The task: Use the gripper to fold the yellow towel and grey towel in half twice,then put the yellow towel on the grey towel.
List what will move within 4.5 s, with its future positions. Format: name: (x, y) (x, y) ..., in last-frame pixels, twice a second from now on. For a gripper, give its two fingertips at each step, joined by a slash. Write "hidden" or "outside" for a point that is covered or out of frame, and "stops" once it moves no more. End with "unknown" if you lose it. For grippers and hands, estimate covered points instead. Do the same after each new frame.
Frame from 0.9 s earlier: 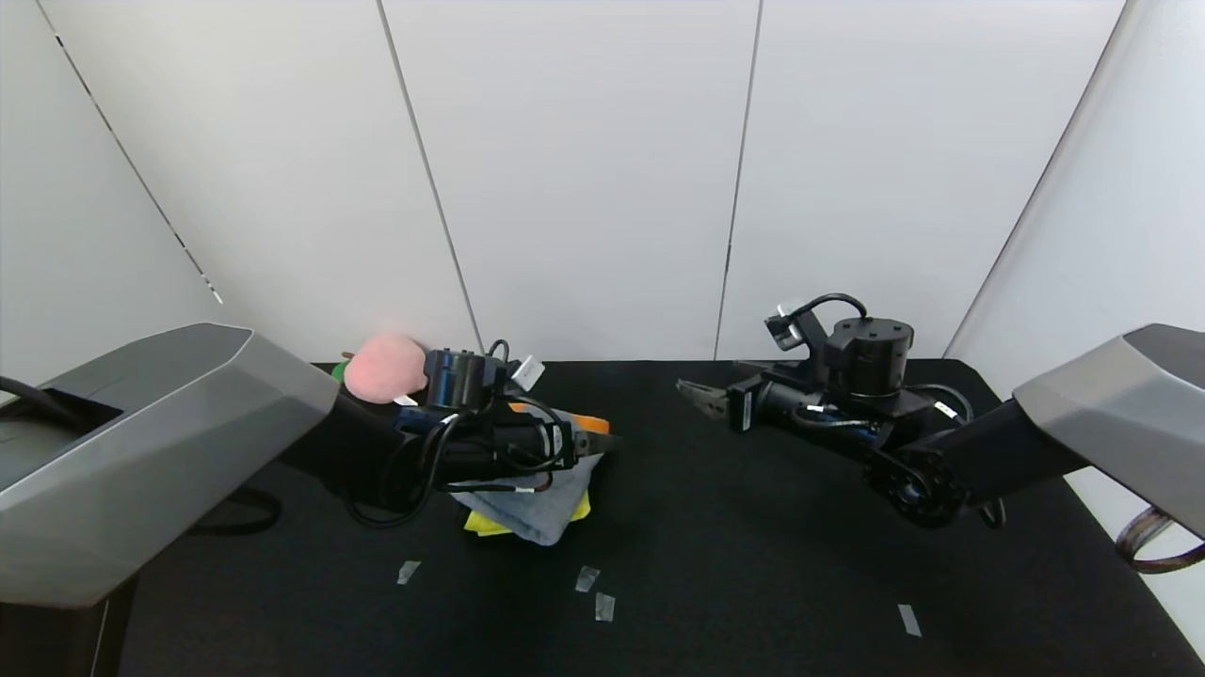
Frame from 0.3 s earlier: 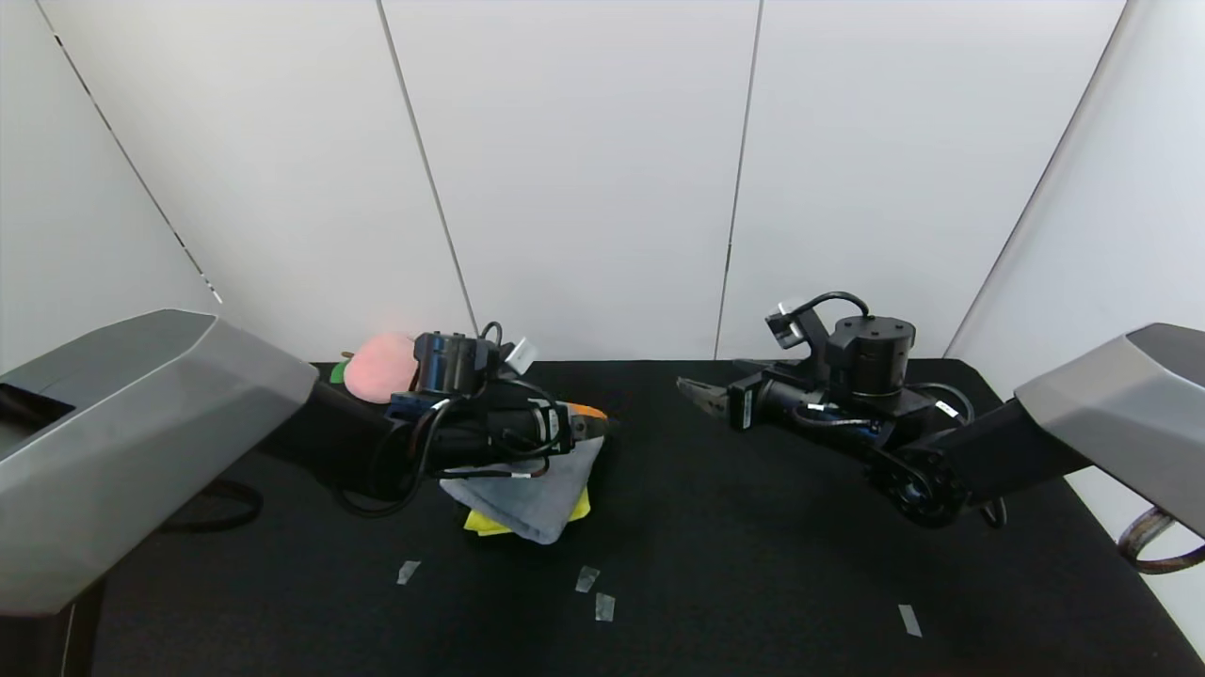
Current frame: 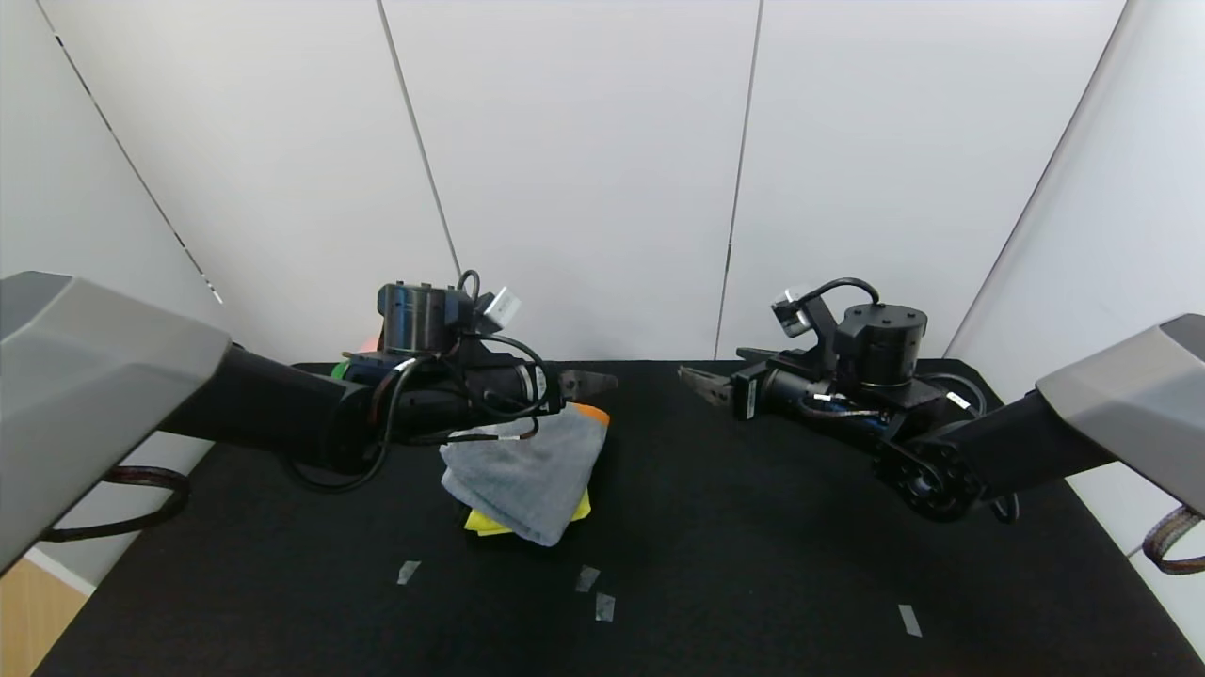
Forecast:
robot's left gripper: (558, 393)/(613, 385) (527, 351)/(591, 347) (430, 346)/(517, 358) (259, 380)/(380, 412) (64, 463)/(198, 515) outside outside outside outside outside
robot's right gripper: (687, 373)/(739, 354) (704, 369)/(759, 350) (768, 398)/(834, 379) (883, 431)/(963, 412) (1035, 449)/(1135, 442) (1171, 539)/outside outside outside outside outside

